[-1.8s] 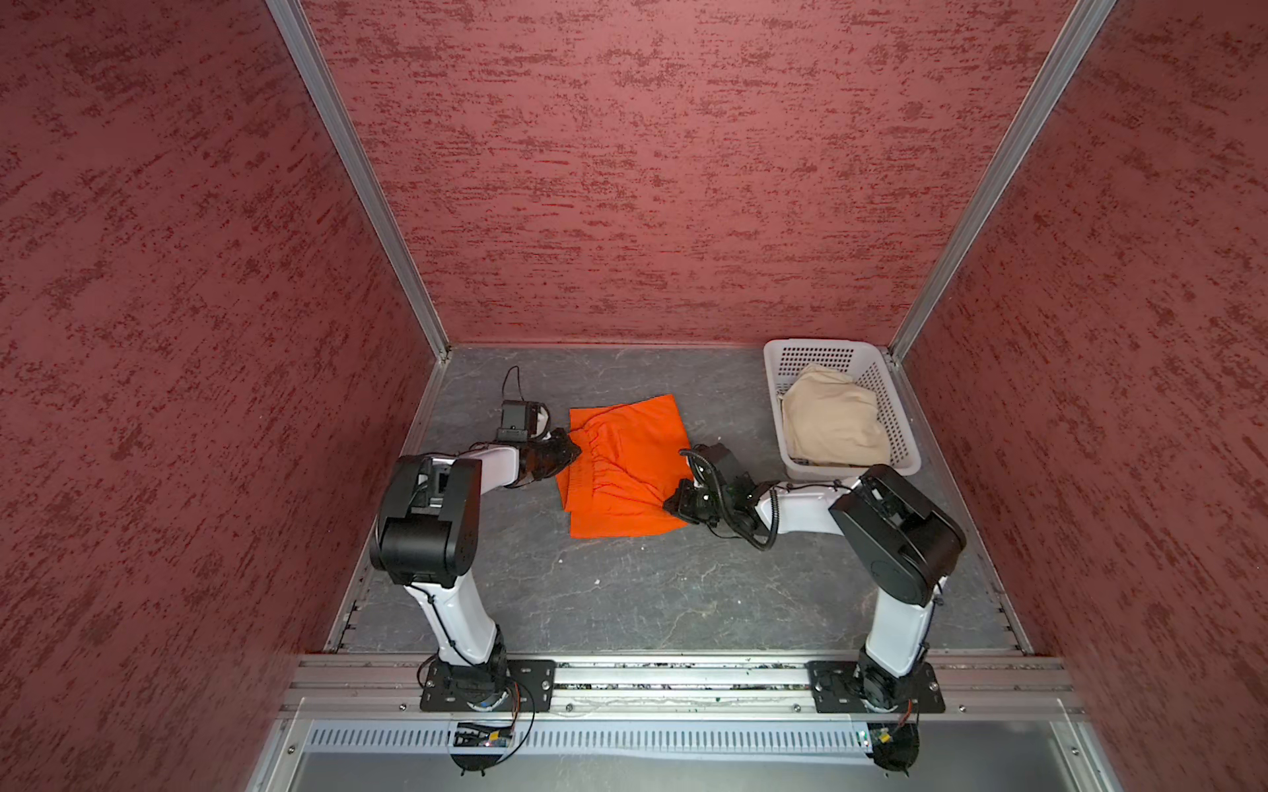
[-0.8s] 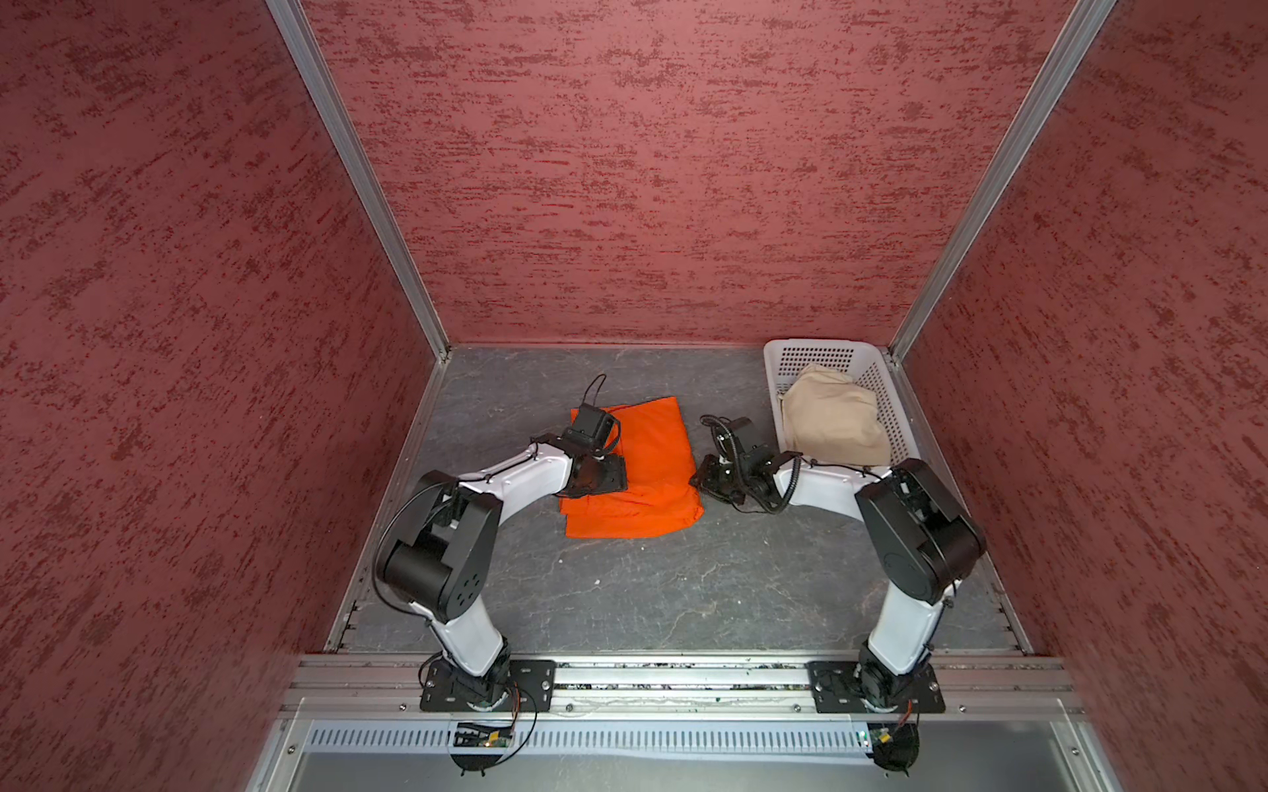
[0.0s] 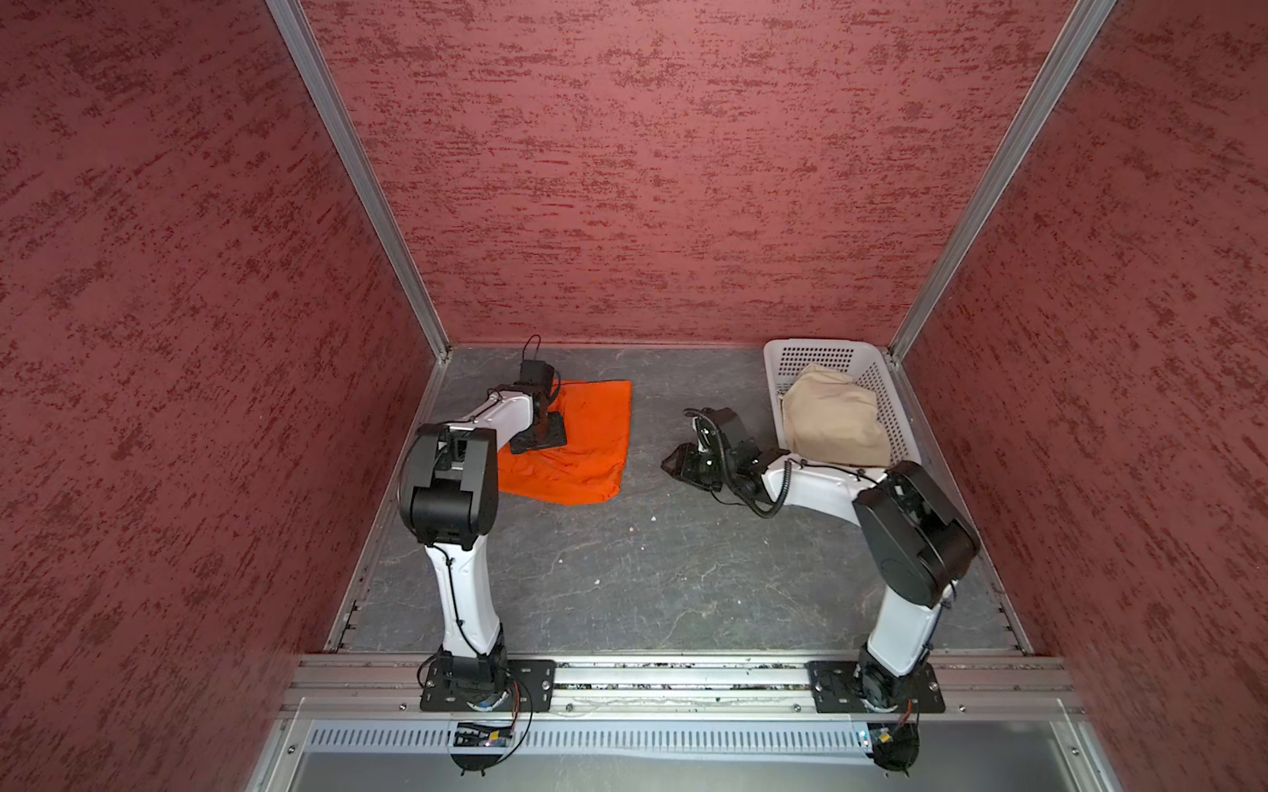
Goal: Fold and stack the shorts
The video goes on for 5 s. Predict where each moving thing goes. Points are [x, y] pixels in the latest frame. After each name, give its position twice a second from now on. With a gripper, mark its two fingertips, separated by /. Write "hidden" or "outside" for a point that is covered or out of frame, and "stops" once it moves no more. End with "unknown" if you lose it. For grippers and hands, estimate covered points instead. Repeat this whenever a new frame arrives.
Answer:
orange shorts: [567, 444] [540, 429] [527, 421] [523, 420] [521, 417] [515, 412] [515, 412] [515, 410] [513, 406] stops
robot's left gripper: [526, 446]/[555, 440] [482, 420]/[510, 414] [505, 413]/[535, 404] [544, 438]/[571, 432] [545, 421]/[569, 414] [542, 402]/[566, 394] [498, 404]/[525, 393] [499, 454]/[525, 444] [503, 440]/[528, 430] [505, 427]/[532, 416] [568, 425]/[601, 421]
robot's right gripper: [663, 464]/[677, 470] [694, 480]/[710, 487] [693, 474]/[709, 481] [696, 468]/[713, 475] [701, 469]/[718, 476] [703, 467]/[720, 475] [704, 466]/[721, 473] [701, 464]/[717, 472] [701, 464]/[717, 472] [702, 461]/[719, 468] [749, 415]/[768, 423]

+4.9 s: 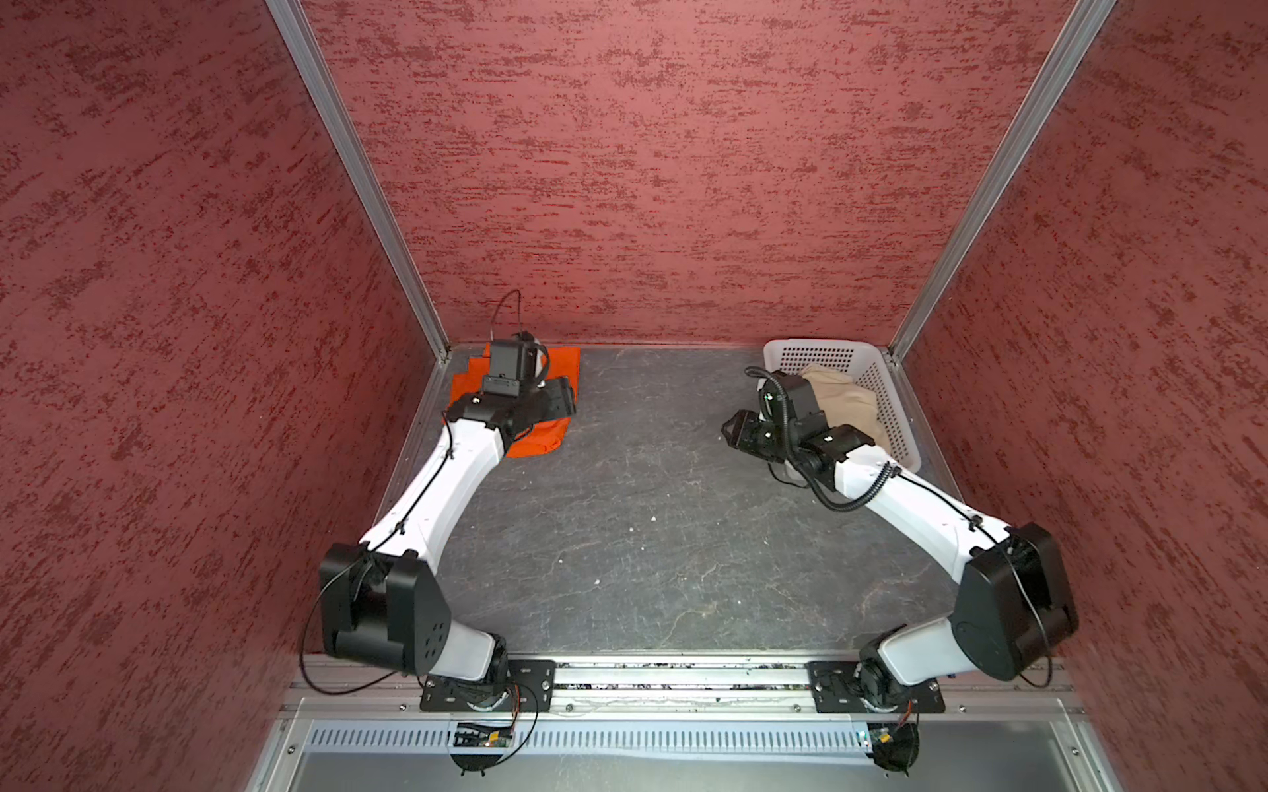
beige drawstring shorts: [834, 416] [834, 416] [834, 416] [830, 412] [830, 333] [713, 370] [652, 458] [636, 481] [636, 481] [629, 467] [635, 470]
robot's left gripper: [538, 400]/[571, 393] [596, 460]/[627, 457] [596, 452]/[626, 447] [602, 444]/[632, 440] [591, 421]/[622, 417] [536, 409]/[568, 401] [519, 464]/[550, 453] [525, 471]/[553, 458] [526, 474]/[555, 462] [520, 444]/[550, 432] [529, 469]/[558, 458]
robot's right gripper: [724, 427]/[742, 434] [830, 386]/[855, 395] [837, 423]/[860, 432] [841, 420]/[842, 421] [882, 295]/[884, 296] [753, 311]/[777, 315] [669, 460]/[695, 455] [672, 551]/[698, 549] [672, 545]/[672, 545] [638, 397]/[638, 397] [745, 501]/[758, 510]

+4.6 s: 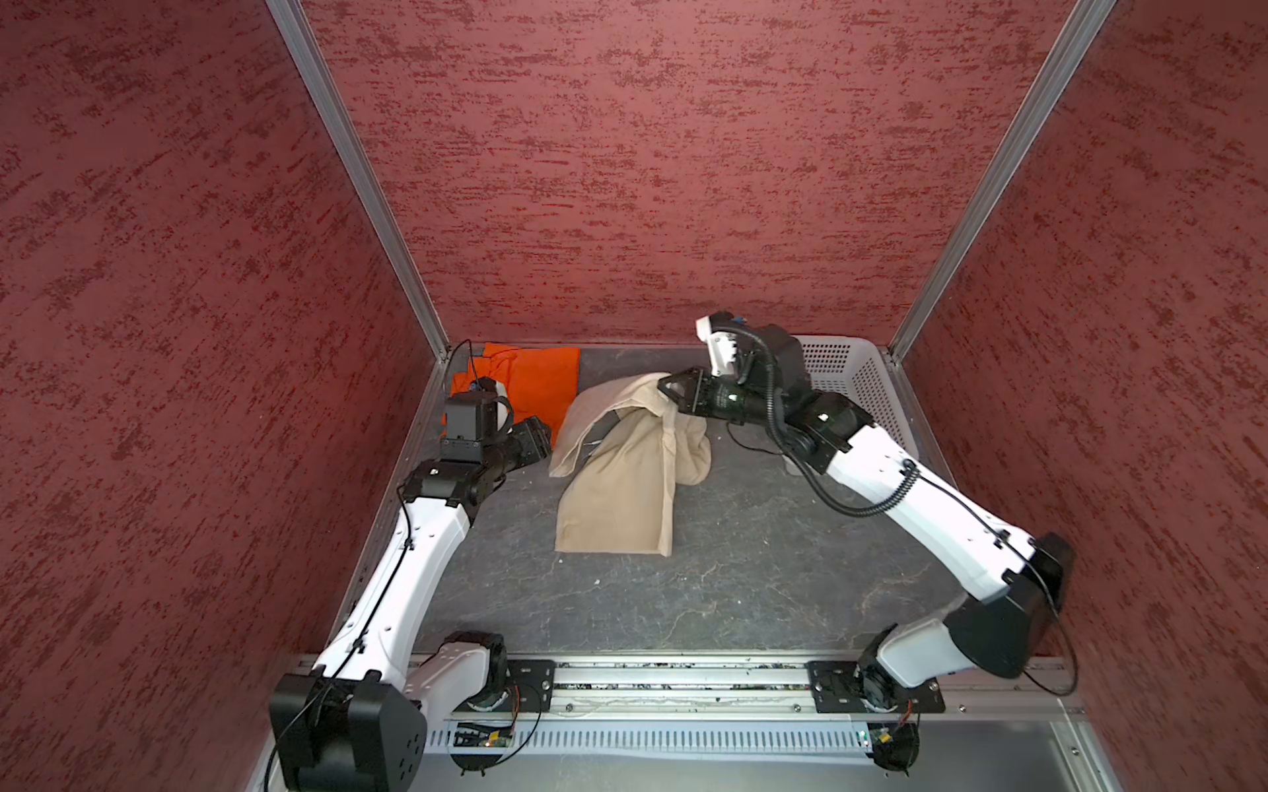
beige drawstring shorts: [626, 461] [638, 473] [650, 485] [643, 483] [606, 473] [619, 499] [636, 517] stops
robot's left gripper: [518, 441]/[548, 430] [536, 475]/[564, 464] [581, 422]/[602, 408] [627, 399]/[636, 393] [618, 352]/[619, 352] [683, 398]/[683, 398] [728, 518]/[744, 550] [603, 480]/[632, 478] [579, 507]/[603, 490] [587, 528]/[605, 506] [608, 509]/[619, 495]
robot's right gripper: [662, 383]/[662, 383] [760, 515]/[775, 525] [705, 482]/[722, 488] [688, 509]/[701, 512] [640, 502]/[654, 506] [727, 451]/[741, 459] [768, 463]/[790, 470] [673, 512]/[698, 497] [661, 538]/[686, 518] [662, 523]/[688, 507] [665, 516]/[691, 501]

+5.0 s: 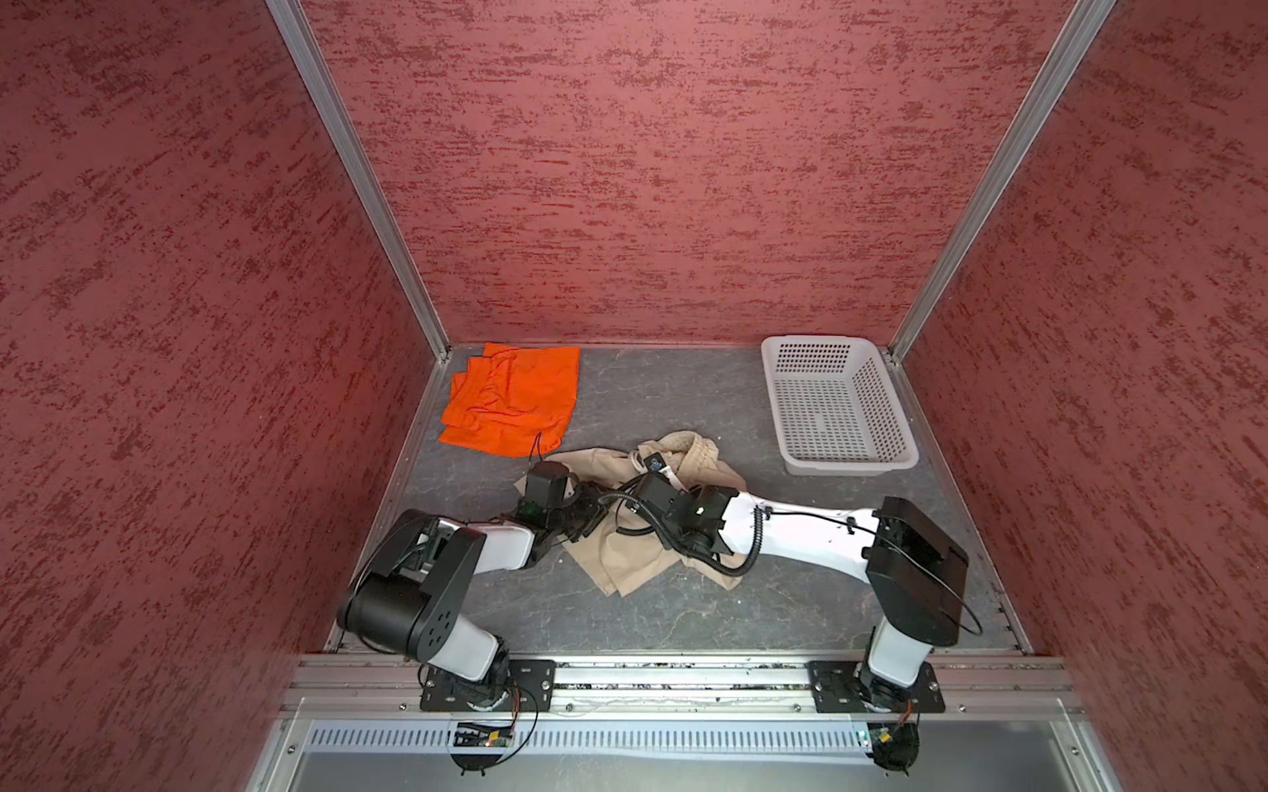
beige drawstring shorts: [644, 513] [644, 513] [646, 511] [656, 501] [670, 491] [691, 459] [692, 416] [692, 404] [664, 386] [642, 368] [658, 434]
white plastic basket: [836, 404] [836, 404] [836, 404] [836, 404] [836, 404] [868, 394] stops
robot's left gripper: [608, 509]/[619, 495] [621, 484]/[621, 484] [620, 486]/[620, 486] [614, 484]/[614, 484] [613, 485]/[614, 484] [615, 444]/[616, 444] [533, 340]/[534, 340] [459, 355]/[460, 355] [504, 285]/[505, 285] [474, 299]/[474, 299] [538, 510]/[539, 510]
robot's right gripper: [665, 516]/[691, 501] [670, 502]/[704, 488] [660, 527]/[692, 509] [692, 486]/[701, 483] [754, 446]/[757, 446] [799, 419]/[801, 421] [846, 305]/[848, 306] [832, 325]/[833, 326] [751, 279]/[752, 281] [768, 305]/[769, 306] [767, 503]/[769, 504]

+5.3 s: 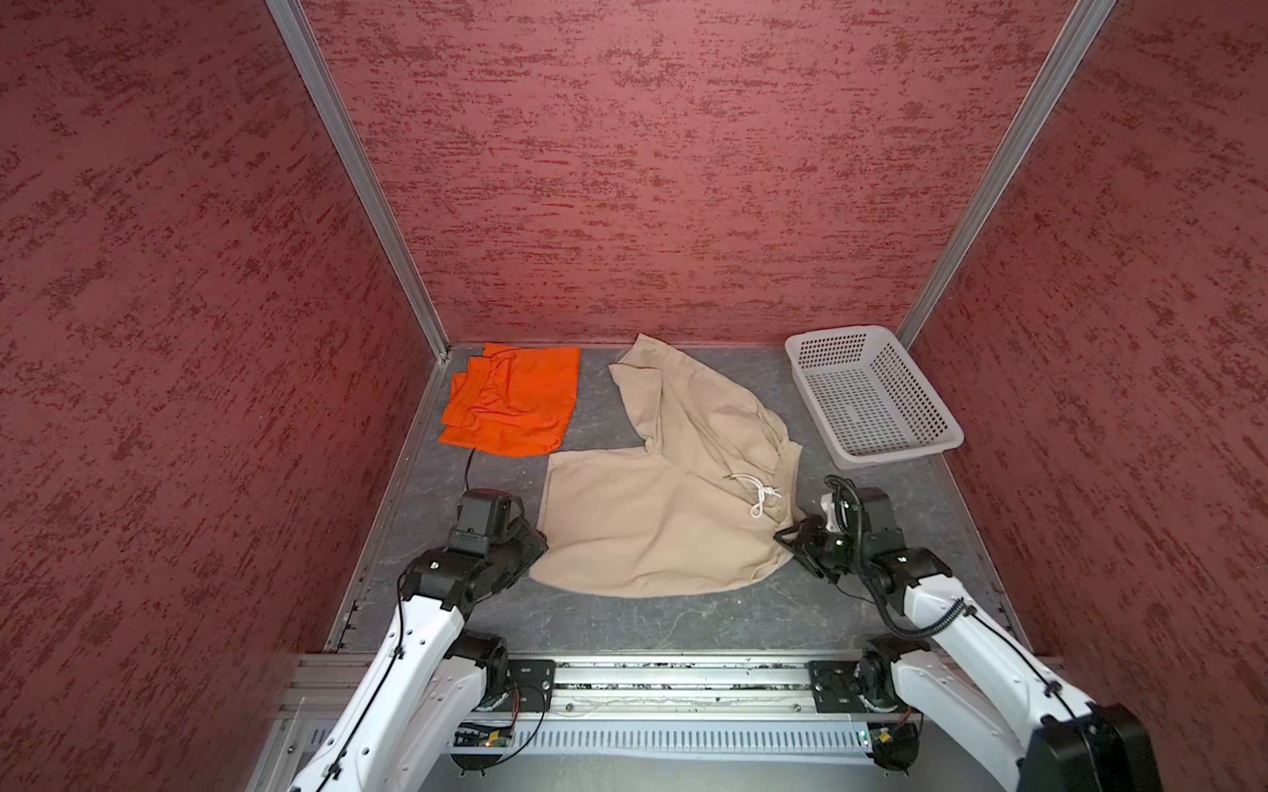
beige drawstring shorts: [674, 485] [685, 501] [685, 501] [685, 507] [685, 512] [686, 516] [687, 523] stops
robot's left gripper: [525, 556]/[544, 538] [547, 537]/[559, 526] [588, 527]/[588, 527] [580, 544]/[580, 544] [579, 511]/[580, 511] [590, 510]/[590, 510] [578, 525]/[578, 525] [584, 504]/[585, 504] stops
robot's right gripper: [773, 536]/[783, 547] [801, 506]/[818, 518] [779, 548]/[780, 549] [783, 560]/[788, 564] [755, 504]/[764, 509] [769, 542]/[774, 545] [770, 538]/[781, 545] [709, 444]/[725, 452] [663, 415]/[677, 422] [642, 410]/[654, 416] [637, 407]/[637, 407]

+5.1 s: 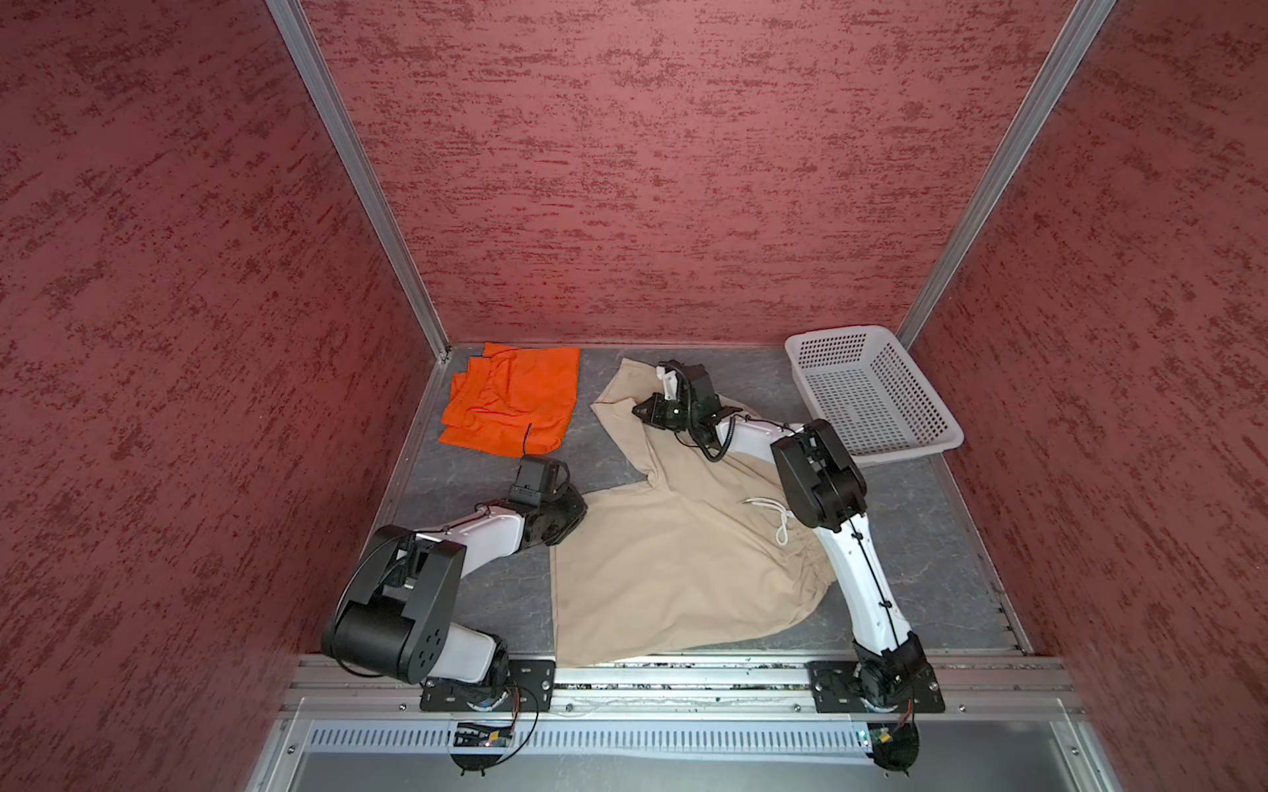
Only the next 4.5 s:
beige drawstring shorts: [688, 527] [688, 527] [688, 525] [688, 525] [685, 517] [685, 509] [685, 509] [684, 495] stops
robot's left gripper: [584, 512]/[584, 512] [575, 496]/[575, 496] [579, 460]/[579, 460] [647, 440]/[647, 440] [610, 454]/[610, 453] [597, 426]/[598, 425] [619, 456]/[620, 456] [603, 432]/[603, 431] [592, 398]/[597, 394] [595, 490]/[604, 484]
robot's right gripper: [634, 409]/[634, 409] [594, 425]/[596, 426] [628, 421]/[637, 423] [706, 430]/[717, 436] [721, 410]/[731, 416] [724, 399]/[736, 405] [712, 447]/[721, 452] [726, 439]/[733, 444] [738, 394]/[750, 403] [814, 484]/[832, 503]

